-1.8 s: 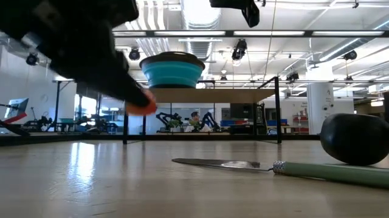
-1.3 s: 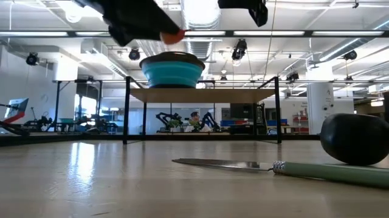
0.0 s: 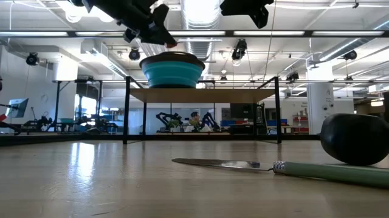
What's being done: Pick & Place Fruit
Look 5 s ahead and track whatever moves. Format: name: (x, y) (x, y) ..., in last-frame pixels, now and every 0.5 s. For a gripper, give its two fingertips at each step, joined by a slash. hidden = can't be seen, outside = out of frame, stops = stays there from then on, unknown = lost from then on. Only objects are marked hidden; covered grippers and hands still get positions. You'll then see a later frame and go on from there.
robot's left gripper: (169, 43)/(173, 42) (162, 52)/(166, 50) (158, 59)/(162, 57) (154, 63)/(159, 61) (154, 63)/(159, 61) (152, 62)/(161, 58) (154, 51)/(162, 46) (154, 47)/(161, 41) (137, 49)/(142, 43) (134, 46)/(139, 40) (134, 46)/(140, 40)
robot's right gripper: (221, 8)/(222, 13) (221, 10)/(221, 12) (221, 9)/(221, 13) (221, 10)/(221, 12) (222, 1)/(222, 5) (249, 6)/(245, 18) outside/(269, 21) (337, 18)/(296, 50) (345, 61)/(296, 85) (378, 103)/(320, 117) outside/(330, 142)

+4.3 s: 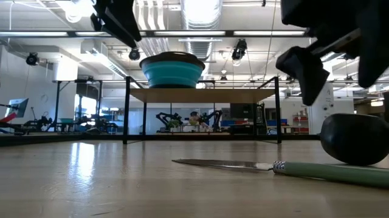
dark avocado: (355, 139) (355, 139) (355, 139) (344, 127) (287, 81) (215, 35) (194, 26) (186, 32) (182, 42) (180, 46) hidden
robot's left gripper: (134, 47)/(139, 40) (134, 46)/(139, 40) (134, 46)/(140, 40) (133, 47)/(138, 41) (126, 50)/(130, 44) (120, 56)/(123, 50) (121, 65)/(124, 59) (119, 75)/(122, 70) stops
robot's right gripper: (364, 86)/(309, 104) outside/(329, 133) outside/(333, 158) (375, 143)/(331, 148) (286, 80)/(266, 92) (205, 31)/(202, 44) (185, 21)/(187, 32) (179, 22)/(184, 31) (173, 38)/(180, 44) (170, 45)/(179, 52) (173, 38)/(182, 47)

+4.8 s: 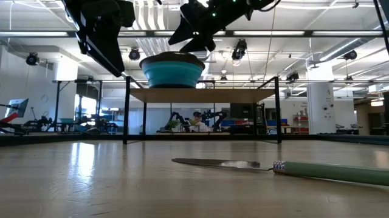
robot's left gripper: (119, 75)/(122, 71) (119, 75)/(122, 71) (115, 77)/(117, 72) (114, 77)/(115, 73) (114, 77)/(115, 73) (114, 77)/(115, 72) (115, 77)/(116, 72) (113, 79)/(114, 75) stops
robot's right gripper: (170, 42)/(180, 51) (177, 25)/(184, 35) outside/(183, 15) outside outside outside (288, 8)/(286, 21) (321, 59)/(315, 73) (349, 100)/(327, 118) (317, 104)/(300, 118) (265, 108)/(263, 119)

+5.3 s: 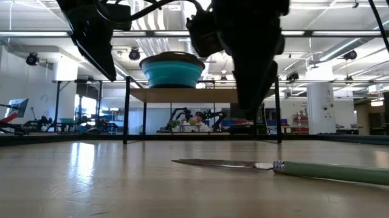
green-handled knife: (287, 169) (287, 169) (287, 169) (287, 169) (287, 168) (289, 167) (290, 165) (291, 162) (298, 161) stops
robot's right gripper: (245, 108)/(249, 119) (228, 85)/(236, 112) (268, 106)/(267, 126) (286, 120)/(284, 138) (300, 146)/(295, 155) (306, 173)/(302, 175) (307, 182)/(311, 177) (316, 179)/(318, 174) (315, 176)/(316, 175) (307, 163)/(307, 163) (307, 158)/(307, 158)

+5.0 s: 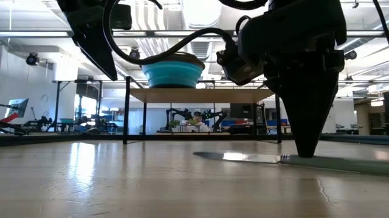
green-handled knife: (297, 161) (295, 162) (295, 161) (295, 161) (296, 160) (295, 160) (290, 160) (281, 160) (274, 160) (269, 160) (266, 160)
robot's left gripper: (115, 79)/(115, 76) (115, 79)/(115, 76) (115, 79)/(115, 76) (115, 79)/(115, 76) (115, 79)/(115, 76) (115, 79)/(114, 76) (105, 93)/(99, 82) (116, 115)/(109, 102) (136, 139)/(127, 128) (171, 146)/(163, 138) (175, 159)/(169, 152)
robot's right gripper: (307, 158)/(307, 158) (305, 159)/(306, 159) (290, 154)/(297, 154) (283, 171)/(290, 167) (285, 169)/(286, 168) (281, 163)/(282, 163) (275, 163)/(276, 163) (263, 163)/(263, 163) (256, 163)/(257, 163) (255, 163)/(255, 163) (251, 163)/(251, 163)

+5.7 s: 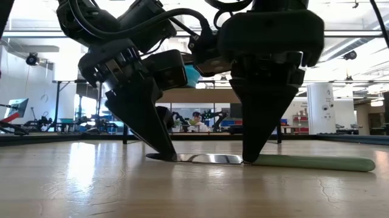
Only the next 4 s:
green-handled knife: (261, 160) (247, 160) (233, 159) (228, 158) (225, 157) (226, 156) (225, 157) (227, 157) (230, 157)
robot's left gripper: (163, 168)/(156, 162) (148, 177)/(140, 172) (136, 182)/(132, 180) (132, 182)/(130, 181) (131, 182)/(130, 181) (131, 182)/(130, 181) (133, 182)/(132, 181) (135, 181)/(134, 181) (142, 177)/(135, 173)
robot's right gripper: (248, 162)/(248, 162) (234, 159)/(235, 159) (230, 158)/(231, 158) (227, 157)/(229, 157) (222, 154)/(229, 154) (260, 162)/(262, 160) (281, 172)/(280, 169) (279, 173)/(278, 171) (271, 171)/(271, 170)

